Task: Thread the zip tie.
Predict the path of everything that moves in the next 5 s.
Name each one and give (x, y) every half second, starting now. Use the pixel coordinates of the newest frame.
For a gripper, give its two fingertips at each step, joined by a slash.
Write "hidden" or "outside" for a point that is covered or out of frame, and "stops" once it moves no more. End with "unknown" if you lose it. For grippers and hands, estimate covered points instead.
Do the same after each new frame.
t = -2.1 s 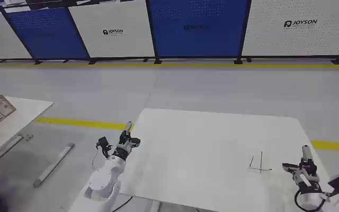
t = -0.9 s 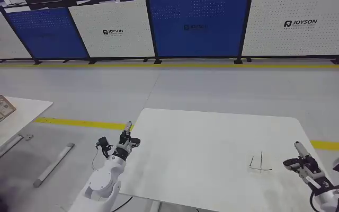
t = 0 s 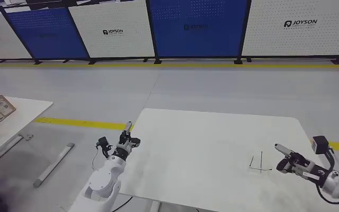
robot's right gripper: (276, 144)/(278, 163) (257, 145)/(270, 164) (258, 146)/(270, 165) (263, 154)/(281, 174) (262, 157)/(283, 175) (260, 159)/(283, 175) (258, 161)/(282, 176) (262, 161)/(284, 175) (265, 166)/(277, 174) (267, 168)/(274, 172) (267, 168)/(272, 171)

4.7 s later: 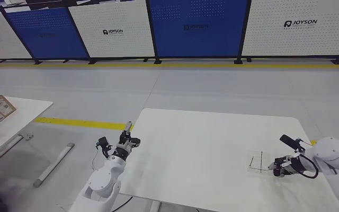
black zip tie: (261, 169) (261, 169) (263, 166) (265, 163) (264, 161) (253, 155) (246, 147) (228, 146) (220, 146) (215, 142) (212, 139)
robot's right gripper: (268, 168)/(274, 172) (269, 168)/(271, 170) (272, 166)/(273, 166) (279, 165)/(279, 165) (275, 161)/(276, 162) (264, 155)/(264, 155) (260, 152)/(260, 152) (233, 146)/(233, 146) (232, 146)/(233, 146) (222, 138)/(223, 138) (219, 139)/(219, 139)

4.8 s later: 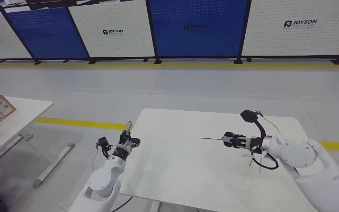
black zip tie: (213, 139) (210, 138) (208, 138) (206, 137) (204, 137) (203, 137) (202, 137) (200, 137) (196, 138) (191, 141) (190, 141)
robot's left gripper: (136, 139)/(130, 121) (136, 139)/(130, 121) (136, 139)/(130, 121) (136, 139)/(130, 121) (136, 139)/(130, 121) (136, 139)/(130, 121) (136, 139)/(130, 121) (145, 143)/(142, 120) (157, 151)/(157, 129) (170, 156)/(167, 131) (174, 155)/(170, 129)
robot's right gripper: (222, 138)/(222, 138) (217, 140)/(218, 139) (218, 138)/(218, 137) (212, 136)/(212, 136) (212, 136)/(213, 136) (210, 137)/(210, 136) (209, 136)/(210, 136) (209, 134)/(209, 134) (204, 137)/(205, 136) (195, 141)/(195, 141) (195, 141)/(195, 140)

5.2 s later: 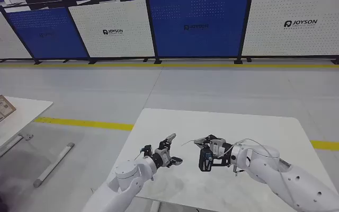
black zip tie: (190, 141) (190, 142) (189, 143) (188, 143) (188, 143) (187, 143) (182, 142) (181, 142) stops
robot's left gripper: (180, 160)/(174, 132) (185, 159)/(176, 130) (187, 156)/(177, 128) (193, 156)/(184, 132) (190, 142)/(190, 142) (188, 142)/(188, 141) (182, 139)/(182, 139) stops
robot's right gripper: (195, 141)/(195, 140) (194, 142)/(195, 141) (194, 143)/(194, 142) (194, 143)/(194, 142) (194, 143)/(194, 142) (193, 146)/(194, 136) (203, 162)/(217, 130) (202, 159)/(219, 129) (204, 146)/(216, 137) (204, 144)/(215, 139) (212, 145)/(215, 150)

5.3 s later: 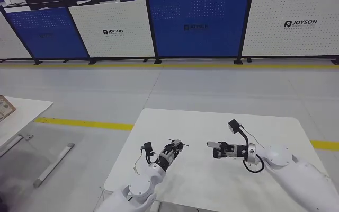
black zip tie: (179, 142) (183, 144) (186, 146) (187, 146) (189, 146) (189, 145) (190, 145) (190, 145) (190, 145) (191, 146) (193, 147)
robot's left gripper: (180, 139)/(180, 139) (180, 140)/(180, 139) (187, 143)/(187, 143) (189, 144)/(189, 143) (190, 143)/(190, 143) (189, 142)/(189, 141) (190, 142)/(190, 141) (191, 142)/(191, 142) (190, 143)/(191, 140) (191, 152)/(191, 135) (189, 152)/(189, 135)
robot's right gripper: (207, 143)/(212, 152) (205, 142)/(211, 151) (201, 145)/(205, 156) (200, 144)/(204, 154) (197, 144)/(202, 154) (198, 142)/(201, 153) (198, 143)/(200, 151) (196, 146)/(197, 150) (197, 148)/(197, 148) (196, 149)/(196, 149) (199, 150)/(199, 151)

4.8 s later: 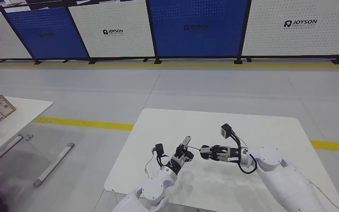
robot's left gripper: (189, 152)/(189, 135) (190, 152)/(189, 136) (192, 146)/(192, 142) (193, 145)/(193, 144) (194, 147)/(193, 142) (194, 149)/(194, 142) (194, 146)/(194, 140) (193, 145)/(192, 141) (194, 144)/(194, 142) stops

